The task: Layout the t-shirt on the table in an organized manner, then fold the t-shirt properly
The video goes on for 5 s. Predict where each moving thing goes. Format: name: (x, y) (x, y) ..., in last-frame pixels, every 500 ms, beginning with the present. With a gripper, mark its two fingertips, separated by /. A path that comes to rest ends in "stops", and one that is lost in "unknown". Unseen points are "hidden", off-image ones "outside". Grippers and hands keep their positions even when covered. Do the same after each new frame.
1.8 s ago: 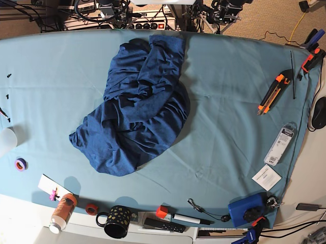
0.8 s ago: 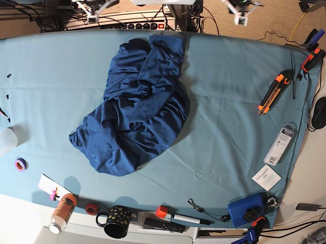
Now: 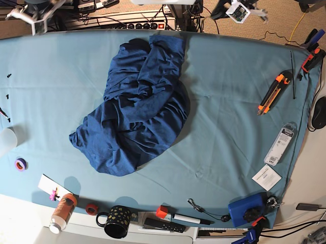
robot's left gripper: (213, 19)/(212, 18) (209, 66)/(208, 65) (205, 96)/(204, 95) (184, 101)/(183, 100) (174, 128)/(162, 117) (166, 138)/(156, 127) (126, 161)/(117, 153) (138, 163)/(129, 157) (132, 164)/(122, 159) (123, 158)/(115, 152) (123, 148)/(115, 142)
robot's right gripper: (42, 25)/(41, 26) (24, 84)/(23, 84) (11, 112)/(10, 112) (28, 101)/(21, 100) (39, 108)/(28, 104) (69, 100)/(59, 96) (74, 101)/(63, 98) (73, 101)/(63, 97) (72, 103)/(62, 99) stops

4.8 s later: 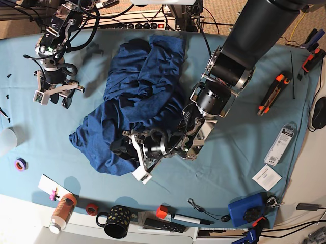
dark blue t-shirt: (138, 109) (137, 109) (137, 107) (140, 110) (141, 112) (141, 112) (141, 112) (141, 112) (141, 112) (142, 109) (143, 103)
robot's left gripper: (120, 158)/(112, 153) (121, 143)/(120, 143) (118, 168)/(118, 167) (158, 189)/(157, 189) (168, 192)/(168, 192) (170, 185)/(164, 183) (167, 184)/(160, 182) (167, 184)/(160, 182) (168, 184)/(161, 182) (170, 176)/(163, 174) (168, 167)/(161, 165)
robot's right gripper: (72, 103)/(62, 99) (72, 104)/(61, 100) (72, 104)/(61, 100) (72, 104)/(61, 100) (72, 104)/(61, 100) (72, 121)/(59, 115) (92, 134)/(81, 127) (95, 133)/(91, 131) (101, 132)/(100, 132) (88, 119)/(87, 119) (107, 90)/(106, 91)

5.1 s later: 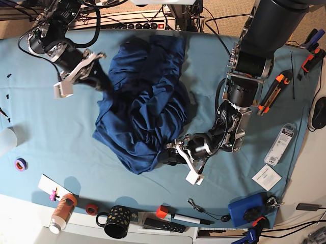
robot's left gripper: (167, 166)/(161, 164) (161, 160)/(155, 158) (159, 157)/(153, 155) (159, 147)/(153, 146) stops
robot's right gripper: (113, 82)/(112, 83) (120, 91)/(119, 92) (111, 125)/(110, 126) (145, 157)/(143, 158) (125, 183)/(123, 183) (125, 166)/(123, 167) (129, 160)/(113, 166) (116, 155)/(102, 156) (127, 145)/(117, 146) (118, 137)/(118, 137) (103, 122)/(102, 122)

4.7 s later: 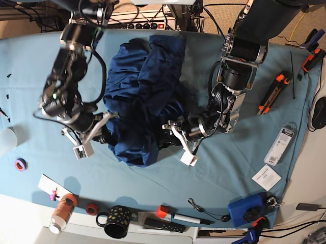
dark blue t-shirt: (145, 100) (143, 98) (135, 92) (123, 84) (118, 81) (118, 81) (118, 81) (118, 81) (116, 79) (116, 78) (119, 82)
robot's left gripper: (160, 146)/(154, 145) (160, 146)/(154, 145) (160, 145)/(154, 144) (159, 145)/(154, 144) (159, 145)/(153, 143) (115, 140)/(109, 137) (101, 115)/(95, 107) (95, 123)/(89, 113) (97, 112)/(91, 103) (97, 107)/(91, 99) (102, 123)/(102, 123)
robot's right gripper: (111, 135)/(111, 135) (104, 105)/(103, 105) (92, 73)/(91, 73) (29, 60)/(28, 59) (28, 75)/(15, 73) (57, 69)/(44, 69) (72, 42)/(61, 41) (73, 40)/(72, 40) (45, 31)/(45, 30) (48, 30)/(41, 28) (49, 40)/(49, 40)

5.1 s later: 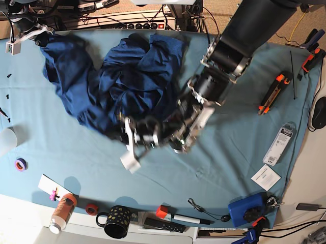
dark blue t-shirt: (120, 84) (121, 96) (121, 95) (121, 95) (121, 95) (121, 95) (121, 95) (120, 94) (121, 94) (126, 97) (129, 99)
robot's left gripper: (106, 137)/(105, 137) (123, 167)/(122, 167) (129, 162)/(121, 156) (130, 158)/(122, 152) (131, 152)/(123, 147) (130, 152)/(123, 147) (131, 152)/(123, 146) (133, 152)/(126, 146) (134, 152)/(127, 146) (130, 152)/(130, 152) (131, 151)/(131, 151)
robot's right gripper: (49, 41)/(48, 40) (46, 61)/(45, 61) (54, 75)/(47, 74) (52, 90)/(48, 84) (71, 105)/(65, 99) (73, 90)/(67, 83) (74, 82)/(67, 77) (51, 67)/(44, 62) (61, 61)/(60, 60) (78, 96)/(77, 95) (90, 103)/(89, 103)

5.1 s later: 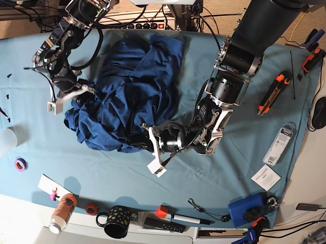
dark blue t-shirt: (130, 99) (123, 97) (122, 96) (123, 97) (124, 99) (124, 99) (124, 98) (126, 105) (130, 121) (128, 132) (127, 131)
robot's left gripper: (132, 147)/(132, 147) (138, 120)/(132, 115) (139, 105)/(133, 100) (136, 104)/(135, 104) (146, 128)/(145, 128) (157, 144)/(147, 133) (157, 120)/(149, 111) (160, 143)/(159, 142) (156, 177)/(155, 175) (170, 187)/(160, 176) (171, 149)/(160, 141)
robot's right gripper: (90, 98)/(89, 98) (50, 85)/(49, 85) (47, 88)/(46, 87) (58, 92)/(57, 92) (58, 92)/(57, 92) (58, 92)/(57, 92) (58, 92)/(57, 92) (58, 92)/(57, 91) (58, 92)/(57, 91) (58, 92)/(57, 91) (59, 101)/(48, 97)

